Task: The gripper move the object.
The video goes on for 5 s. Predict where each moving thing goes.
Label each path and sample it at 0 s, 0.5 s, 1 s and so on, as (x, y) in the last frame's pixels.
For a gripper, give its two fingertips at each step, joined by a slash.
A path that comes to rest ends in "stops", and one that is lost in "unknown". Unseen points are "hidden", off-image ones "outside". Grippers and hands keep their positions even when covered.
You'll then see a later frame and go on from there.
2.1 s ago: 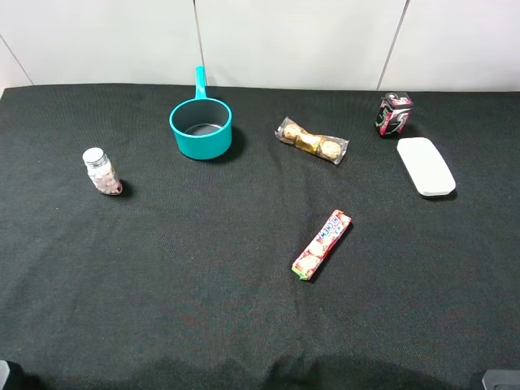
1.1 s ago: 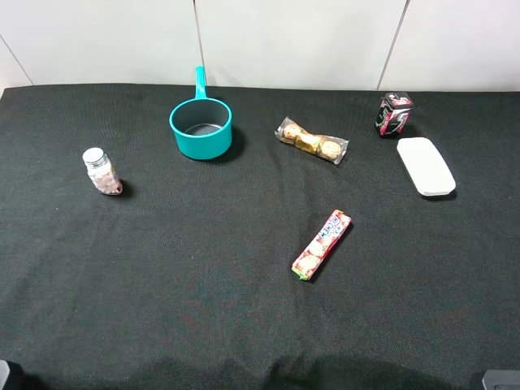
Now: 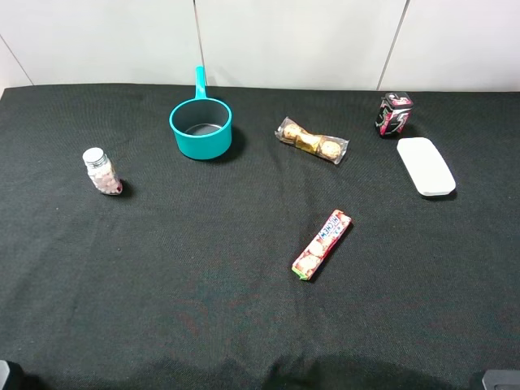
black robot gripper: outside outside outside outside outside (53, 136)/(1, 107) (86, 138)/(30, 110) (98, 157)/(47, 130) (102, 169)/(55, 142) (111, 177)/(67, 151) (123, 190)/(83, 164)

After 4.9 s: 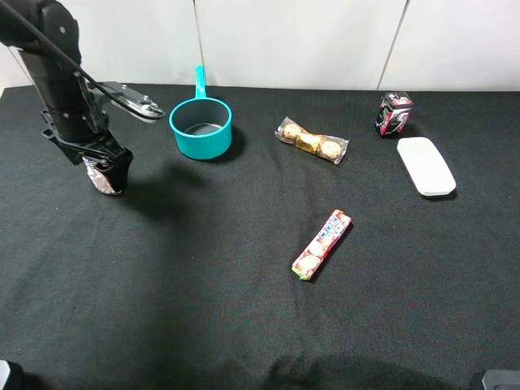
small clear bottle of pink candies with silver cap: (102, 171) (102, 171) (102, 171) (104, 173) (102, 169) (95, 155) (99, 146) (134, 137) (169, 139) (207, 142) (247, 141)
black robot gripper: (121, 188)/(80, 163) (130, 195)/(91, 170) (122, 195)/(98, 178) (116, 192)/(104, 181) (113, 188)/(101, 177) (109, 175)/(94, 164) (114, 167)/(98, 156) (149, 157)/(131, 145) (183, 161)/(164, 147) (221, 164)/(201, 149) (260, 162)/(239, 147)

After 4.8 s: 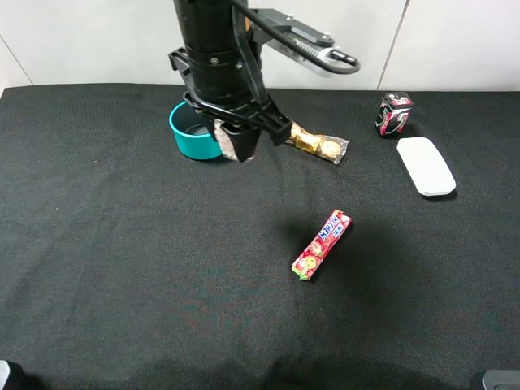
small clear bottle of pink candies with silver cap: (233, 137) (268, 148) (334, 173) (368, 203) (367, 229) (363, 240) (363, 244) (363, 248) stops
black robot gripper: (247, 158)/(227, 144) (281, 169)/(259, 153) (342, 196)/(320, 175) (374, 228)/(352, 205) (372, 253)/(351, 232) (368, 265)/(345, 240) (370, 272)/(342, 239) (372, 279)/(339, 238) (374, 282)/(338, 238) (377, 279)/(340, 234) (394, 259)/(351, 208)

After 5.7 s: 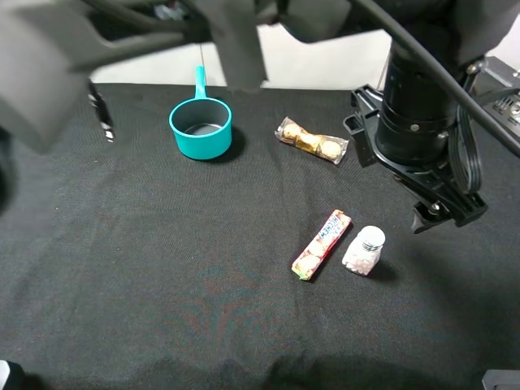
black robot gripper: (419, 232)/(366, 171) (402, 198)/(346, 135) (335, 168)/(279, 105) (246, 151)/(190, 90) (164, 140)/(101, 79) (99, 111)/(27, 51) (31, 139)/(2, 80) outside outside outside outside

